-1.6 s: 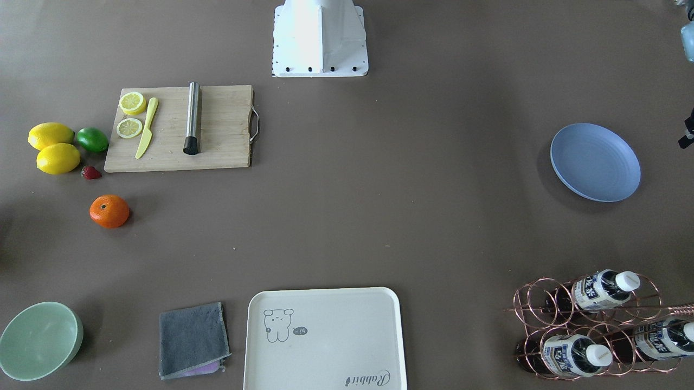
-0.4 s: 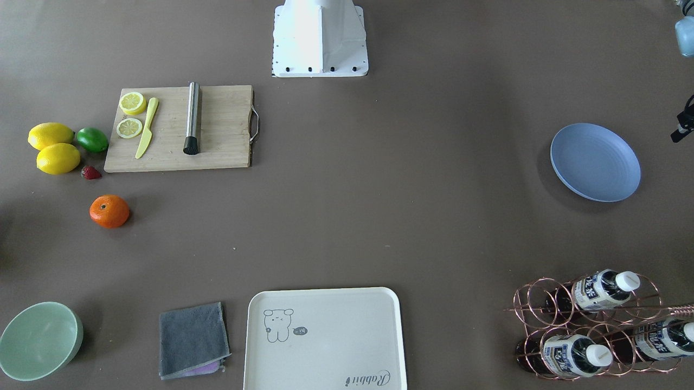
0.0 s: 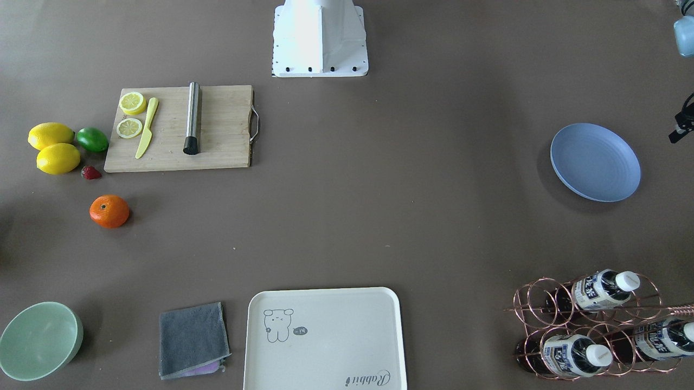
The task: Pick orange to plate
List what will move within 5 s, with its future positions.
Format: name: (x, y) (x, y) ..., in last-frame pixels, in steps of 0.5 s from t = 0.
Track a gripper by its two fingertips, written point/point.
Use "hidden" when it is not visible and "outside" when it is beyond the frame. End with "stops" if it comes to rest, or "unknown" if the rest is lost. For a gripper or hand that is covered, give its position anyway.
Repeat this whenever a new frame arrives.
blue plate: (595, 163) (595, 163) (595, 163) (595, 163) (595, 163) (594, 163) (580, 165) (567, 167) (500, 163) (419, 157) (339, 151)
robot's left gripper: outside/(673, 141) outside/(671, 141) outside/(670, 140) outside/(659, 142) (686, 159)/(648, 151) (661, 181)/(627, 173) (642, 185)/(618, 179) (615, 178)/(610, 177) (544, 170)/(542, 170) (426, 159)/(424, 159) (375, 148)/(374, 148)
robot's right gripper: outside outside outside outside outside outside outside outside outside (9, 181)/outside (51, 198)/(7, 200)

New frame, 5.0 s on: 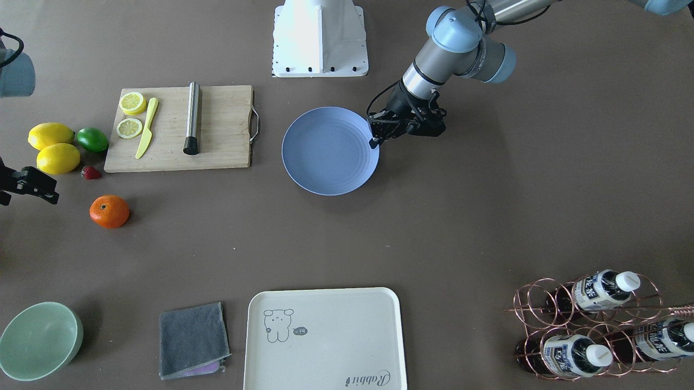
orange: (110, 211) (110, 211) (110, 211) (110, 211) (114, 213) (156, 208) (227, 192) (270, 173) (313, 154) (329, 147) (330, 147)
robot's left gripper: (374, 148)/(372, 148) (365, 143)/(364, 143) (370, 144)/(368, 144) (375, 145)/(368, 145) (385, 144)/(362, 144) (390, 147)/(367, 146) (442, 156)/(418, 154) (474, 162)/(449, 160) (475, 162)/(450, 159) (476, 160)/(451, 158) (531, 154)/(507, 152)
robot's right gripper: (55, 200)/(11, 202) (90, 210)/(49, 212) (114, 209)/(75, 212) (124, 209)/(86, 213) (126, 210)/(93, 213) (162, 212)/(130, 215) (290, 176)/(260, 176) (339, 148)/(311, 148) (342, 145)/(314, 145) (345, 143)/(310, 144) (267, 162)/(228, 163)

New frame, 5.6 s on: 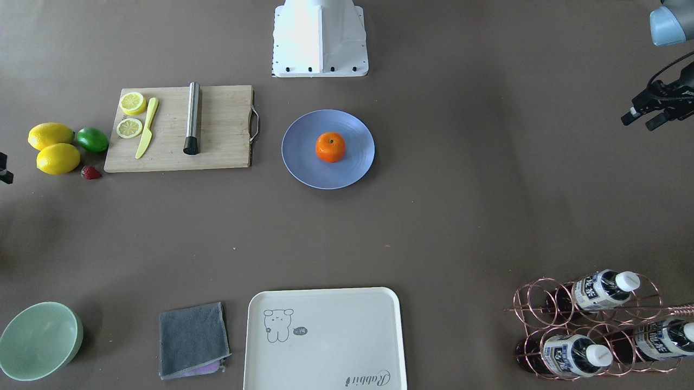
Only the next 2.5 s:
robot's left gripper: (648, 128)/(624, 123) outside/(676, 121) outside outside outside outside
robot's right gripper: (9, 180)/outside outside outside stops

